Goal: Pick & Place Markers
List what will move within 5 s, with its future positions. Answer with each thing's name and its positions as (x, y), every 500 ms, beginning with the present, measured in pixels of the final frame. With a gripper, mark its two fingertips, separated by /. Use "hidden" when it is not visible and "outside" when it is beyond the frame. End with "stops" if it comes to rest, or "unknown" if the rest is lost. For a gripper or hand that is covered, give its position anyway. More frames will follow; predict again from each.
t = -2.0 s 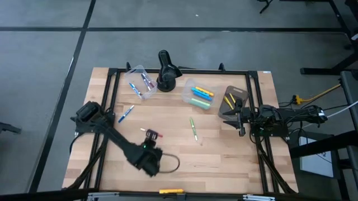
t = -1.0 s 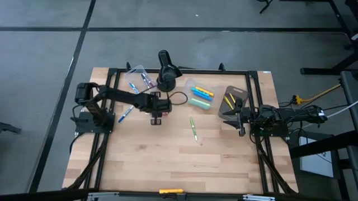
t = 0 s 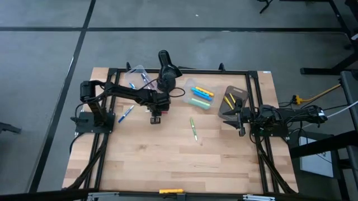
red and white pen: (157, 112) (156, 117) (156, 122) (159, 119) (162, 113) (161, 102) (158, 90) (153, 78) (145, 70) (139, 68) hidden
robot's left gripper: (160, 113)/(160, 116) (159, 119)/(159, 120) (161, 124)/(160, 125) (165, 117)/(165, 119) (167, 111)/(168, 113) (170, 102)/(171, 103) (163, 85)/(164, 87) (157, 73)/(158, 74) (148, 64)/(149, 65) (140, 66)/(141, 67) (142, 75)/(143, 76)

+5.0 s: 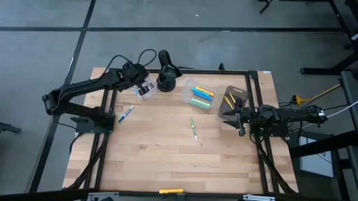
robot's left gripper: (142, 75)/(143, 76) (142, 82)/(142, 84) (141, 82)/(140, 83) (141, 82)/(140, 84) (140, 82)/(139, 84) (140, 82)/(140, 84) (136, 92)/(137, 93) (128, 108)/(130, 110) (122, 116)/(125, 119) stops

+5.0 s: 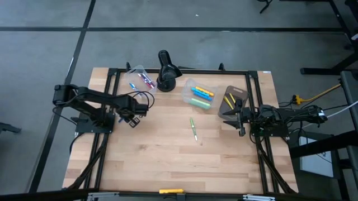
blue and white pen: (126, 114) (126, 114) (126, 114) (127, 113) (130, 112) (136, 110) (142, 109) (149, 106) (155, 102) (154, 92) (149, 88)
robot's left gripper: (124, 114)/(126, 117) (125, 113)/(128, 116) (122, 116)/(125, 119) (127, 117)/(128, 117) (128, 116)/(128, 116) (131, 115)/(132, 116) (140, 113)/(140, 113) (148, 110)/(149, 110) (155, 106)/(155, 106) (154, 96)/(155, 97) (149, 87)/(150, 87)

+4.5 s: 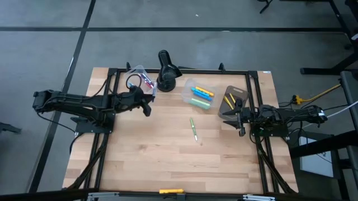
blue and white pen: (154, 92) (149, 88) (143, 83) (139, 80) (139, 83) (140, 84) hidden hidden (144, 84) stops
robot's left gripper: (154, 96)/(155, 97) (149, 87)/(150, 87) (143, 83)/(144, 83) (140, 83)/(141, 84) (138, 83)/(138, 84) (139, 83)/(140, 83) (136, 83)/(136, 84) (135, 81)/(135, 84) (138, 82)/(138, 84) (141, 82)/(141, 84) (153, 89)/(154, 91)

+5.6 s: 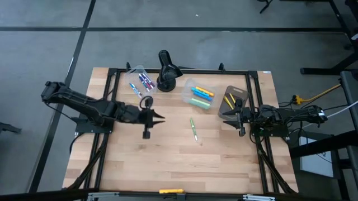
yellow marker: (171, 191) (171, 191) (171, 191) (171, 191) (171, 191) (172, 191) (172, 190) (175, 182) (178, 172) (183, 156) (188, 140)
robot's left gripper: (165, 117)/(165, 120) (167, 152)/(166, 155) (166, 170)/(164, 174) (166, 187)/(164, 190) (165, 192)/(164, 196) (164, 190)/(162, 194) (165, 186)/(163, 192) (168, 181)/(168, 184) (172, 170)/(172, 172) (177, 157)/(178, 159) (180, 141)/(181, 144)

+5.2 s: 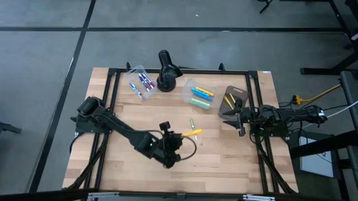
yellow marker: (190, 133) (193, 116) (195, 102) (197, 93) (201, 89) (203, 87) (203, 87) (205, 89) (204, 88) stops
robot's left gripper: (182, 134)/(183, 137) (184, 117)/(185, 120) (184, 106)/(185, 109) (186, 96)/(187, 98) (191, 92)/(193, 94) (193, 90)/(195, 93) (194, 89)/(195, 92) (197, 92)/(198, 94) (196, 88)/(197, 91) (195, 85)/(196, 88) (195, 89)/(196, 92)

